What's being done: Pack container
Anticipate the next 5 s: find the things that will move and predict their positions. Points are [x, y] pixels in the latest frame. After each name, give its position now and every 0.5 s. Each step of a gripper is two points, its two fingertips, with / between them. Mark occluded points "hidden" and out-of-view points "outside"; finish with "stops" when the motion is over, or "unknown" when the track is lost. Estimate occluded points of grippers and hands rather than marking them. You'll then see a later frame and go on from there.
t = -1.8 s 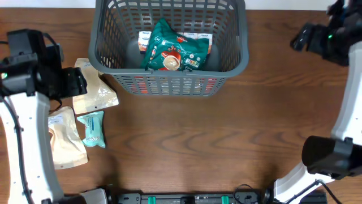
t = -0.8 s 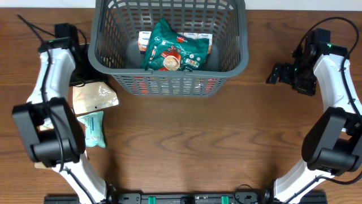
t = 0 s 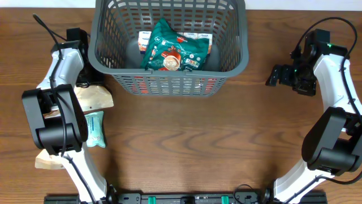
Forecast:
beige pouch: [92, 87] [90, 87] [90, 89] [92, 90] [92, 91] [92, 91] [92, 91] [89, 90] [84, 86] [65, 61] [106, 29]
robot's left gripper: [91, 82]/[98, 81] [93, 84]/[94, 84] [87, 76]/[87, 76] [77, 72]/[78, 72] [75, 71]/[103, 71] [82, 80]/[107, 80] [84, 88]/[108, 87] [94, 89]/[95, 89] [89, 86]/[91, 86] [60, 63]/[62, 63] [96, 9]/[99, 10]

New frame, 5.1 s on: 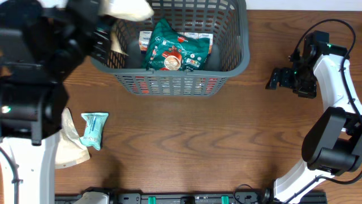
beige pouch: [118, 23] [159, 28] [158, 47] [162, 49] stops
robot's left gripper: [113, 9]/[115, 10] [152, 21]/[153, 23] [149, 33]/[155, 44] [135, 8]/[148, 27] [61, 35]/[97, 52] [44, 113]/[82, 113] [78, 117]/[108, 117] [84, 125]/[111, 122] [86, 127]/[104, 125] [95, 126]/[96, 126] [83, 106]/[83, 105]

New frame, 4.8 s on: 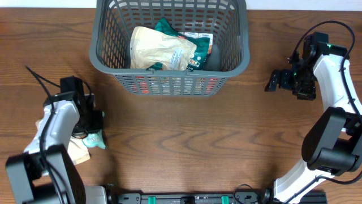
small light teal packet: [93, 130] hidden hidden [204, 26] [207, 42] stops
robot's left gripper: [94, 126]/[95, 125] [61, 61]/[62, 61] outside [200, 29]/[200, 30] [198, 33]/[202, 48] outside/[154, 2] [14, 79]/[55, 78] [23, 143]/[64, 128] [33, 139]/[62, 121] [37, 134]/[64, 119] [47, 133]/[71, 121]

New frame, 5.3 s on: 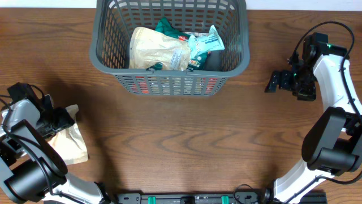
beige pouch: [63, 137] [67, 132] [53, 81] [91, 66] [132, 53] [159, 44] [157, 42] stops
robot's left gripper: [55, 129]/[70, 122] [68, 121]/[70, 120] [48, 62]/[51, 62] outside [153, 18]/[154, 20] [160, 21]/[172, 45] [111, 3]/[141, 26] [36, 57]/[82, 61] [63, 107]/[101, 110] [79, 118]/[112, 121] [80, 118]/[113, 121]
robot's right gripper: [269, 91]/[296, 98] [269, 91]/[296, 98] [269, 91]/[296, 98] [269, 91]/[296, 98] [269, 91]/[296, 98] [269, 91]/[296, 97] [283, 51]/[312, 57] [290, 31]/[324, 33] [268, 80]/[305, 80] [258, 127]/[291, 129] [258, 130]/[290, 132]

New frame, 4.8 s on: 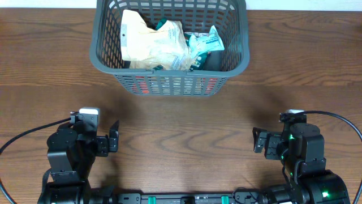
robot's left gripper: [80, 118]/[113, 121] [80, 118]/[113, 121] [80, 118]/[113, 121] [80, 118]/[113, 121] [80, 118]/[113, 121] [80, 118]/[113, 121] [80, 118]/[113, 121] [80, 118]/[113, 121] [92, 117]/[124, 123] [93, 116]/[124, 120] [88, 117]/[120, 118]
robot's right gripper: [258, 129]/[290, 132] [260, 130]/[292, 133] [254, 123]/[286, 122] [247, 116]/[278, 113] [249, 116]/[280, 112] [255, 114]/[287, 113] stops

